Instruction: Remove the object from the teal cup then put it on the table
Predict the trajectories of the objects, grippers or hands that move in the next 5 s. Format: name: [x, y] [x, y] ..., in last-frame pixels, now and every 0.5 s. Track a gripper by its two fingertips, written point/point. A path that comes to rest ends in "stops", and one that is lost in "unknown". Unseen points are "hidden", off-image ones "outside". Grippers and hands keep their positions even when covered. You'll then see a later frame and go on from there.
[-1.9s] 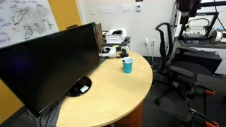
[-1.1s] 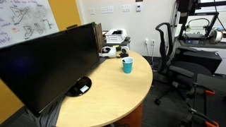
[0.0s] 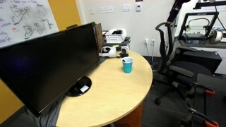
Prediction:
gripper: [170, 16]/[166, 26] [166, 21]/[163, 28] [165, 23]/[163, 30] [161, 25]/[158, 31] [154, 33]/[153, 37] [152, 37]/[151, 41] [148, 40]/[147, 44] [145, 42]/[145, 47] [143, 45]/[142, 49] [140, 47]/[140, 52] [136, 49]/[135, 54]

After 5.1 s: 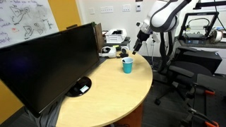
gripper: [134, 49]/[133, 54] [131, 49]/[130, 54] [131, 49]/[129, 53] [133, 51]/[131, 54] [135, 53]/[134, 55] [135, 53]/[134, 56] [134, 54]/[133, 57] [132, 55]/[132, 58] [131, 56]/[130, 59] [130, 56]/[129, 59] [129, 57]/[129, 60]

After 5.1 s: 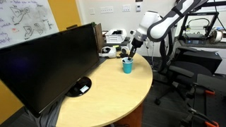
black and white marker: [126, 66] [126, 66] [126, 66] [126, 66] [126, 65] [125, 65] [124, 64] [124, 62] [125, 58] [123, 55] [120, 56]
gripper: [129, 57]/[129, 60] [128, 59]/[128, 61] [127, 60]/[127, 62] [126, 61]/[125, 63] [124, 62]/[124, 64] [123, 62]/[123, 63] [121, 61]/[121, 62] [121, 58]/[120, 59] [122, 53]/[121, 55] [119, 48]/[119, 50] [115, 48]/[114, 50]

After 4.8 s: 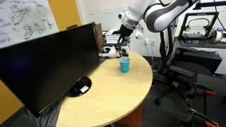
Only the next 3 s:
black and white marker: [120, 54] [120, 59] [120, 65] [121, 74] [121, 81] [120, 83] [120, 85]
gripper: [116, 48]/[116, 49] [114, 52]/[114, 54] [117, 60]/[116, 62] [119, 65]/[118, 66] [119, 65]/[118, 69] [119, 62]/[118, 68] [119, 60]/[117, 66]

